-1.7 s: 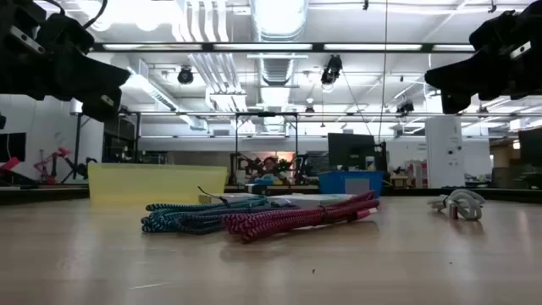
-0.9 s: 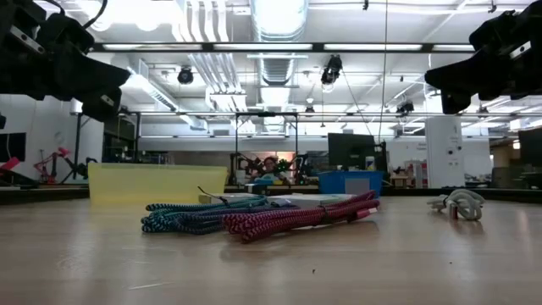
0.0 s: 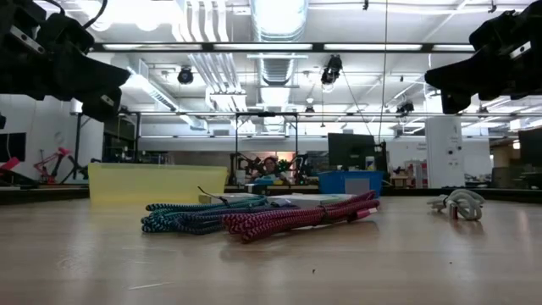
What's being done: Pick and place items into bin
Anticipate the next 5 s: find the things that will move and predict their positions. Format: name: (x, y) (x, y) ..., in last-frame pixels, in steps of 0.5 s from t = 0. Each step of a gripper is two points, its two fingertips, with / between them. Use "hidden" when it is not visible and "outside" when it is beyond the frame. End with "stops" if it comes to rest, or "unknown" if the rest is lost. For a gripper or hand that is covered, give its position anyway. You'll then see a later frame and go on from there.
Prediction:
robot's left gripper: (131, 85)/(131, 85) (131, 85)/(131, 85) (131, 85)/(131, 85) (131, 85)/(131, 85) (131, 85)/(131, 85) (150, 47)/(150, 47) (146, 31)/(146, 29) (171, 13)/outside (221, 15)/outside (257, 14)/(256, 1) (279, 72)/(280, 66)
robot's right gripper: (426, 76)/(425, 77) (426, 76)/(425, 77) (426, 76)/(425, 77) (426, 76)/(425, 77) (426, 48)/(424, 50) (414, 75)/(414, 77) (415, 77)/(415, 79) (415, 77)/(415, 79) (414, 77)/(415, 79) (413, 80)/(414, 82) (409, 90)/(410, 91)

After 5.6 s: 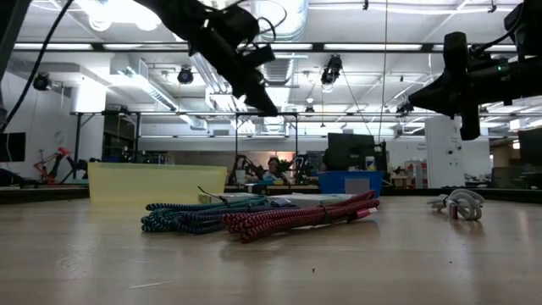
small black adapter: (257, 189) (257, 189) (257, 189) (257, 189) (257, 189) (257, 189) (264, 188) (275, 181) (293, 144) hidden hidden
robot's left gripper: (274, 111)/(275, 113) (262, 150)/(254, 153) (264, 167)/(253, 170) (262, 171)/(249, 174) (260, 185)/(246, 189) (260, 187)/(248, 191) (265, 185)/(259, 188) (273, 178)/(268, 180) (292, 146)/(291, 147) (283, 85)/(285, 82) (240, 51)/(240, 43)

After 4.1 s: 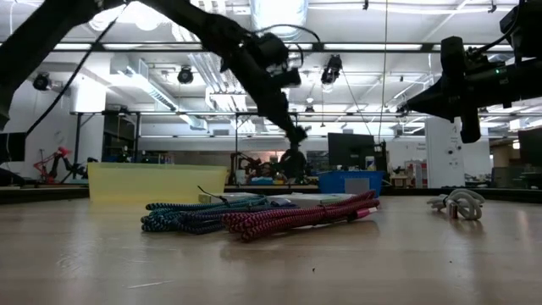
robot's left gripper: (293, 134)/(293, 135) (277, 74)/(279, 71) (223, 48)/(223, 40) (160, 22)/(160, 6) (88, 13)/outside outside outside outside outside outside outside

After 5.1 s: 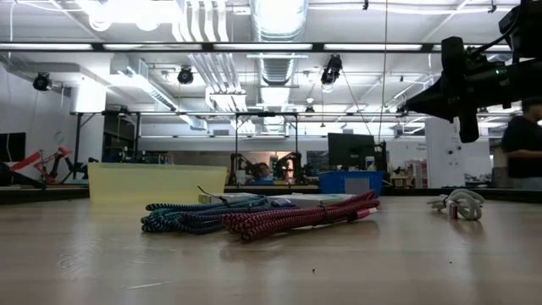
robot's left gripper: outside outside outside outside outside (218, 23)/(220, 5) (220, 36)/(223, 19) (221, 39)/(224, 23) stops
robot's right gripper: (404, 105)/(405, 107) (403, 88)/(404, 91) (401, 70)/(404, 80) (404, 57)/(408, 65) (383, 56)/(387, 63) (355, 83)/(360, 89) (352, 120)/(354, 125) (356, 161)/(358, 163) (363, 183)/(362, 183) (361, 190)/(361, 189) (359, 192)/(359, 191)

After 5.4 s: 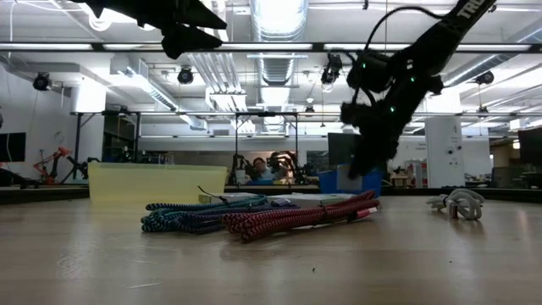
light gray charger block: (349, 177) (299, 91) (284, 47) (283, 39) (283, 39) (283, 38) (283, 38) (246, 34) (201, 28) hidden hidden
robot's left gripper: (223, 44)/(226, 28) (228, 51)/(231, 35) (249, 44)/(251, 23) (268, 52)/(271, 31) (274, 53)/(277, 33) (276, 51)/(278, 33) (276, 45)/(277, 37) (266, 33)/(266, 23) (198, 33)/(199, 18) outside outside
robot's right gripper: (349, 176)/(351, 177) (294, 81)/(295, 88) (286, 37)/(284, 45) (285, 36)/(284, 44) (284, 32)/(283, 41) (284, 32)/(283, 40) (284, 32)/(283, 41) (297, 52)/(294, 70) (311, 69)/(307, 86) (311, 73)/(306, 87) (310, 75)/(306, 89)

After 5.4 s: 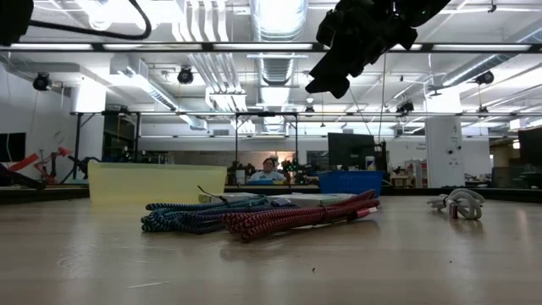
teal braided cable bundle: (204, 213) (204, 213) (204, 213) (204, 213) (204, 213) (204, 213) (204, 213) (204, 213) (200, 212) (197, 197) (201, 178)
robot's left gripper: outside outside outside outside (32, 46)/outside (205, 107)/(222, 78) (231, 180)/(256, 158) (234, 203)/(261, 186) (235, 206)/(245, 199) (235, 201)/(236, 201) (256, 133)/(257, 132)
robot's right gripper: (311, 76)/(306, 89) (311, 76)/(306, 89) (311, 76)/(306, 89) (310, 79)/(306, 91) (310, 81)/(306, 93) (310, 82)/(307, 94) (310, 83)/(307, 94) (310, 83)/(307, 94) stops

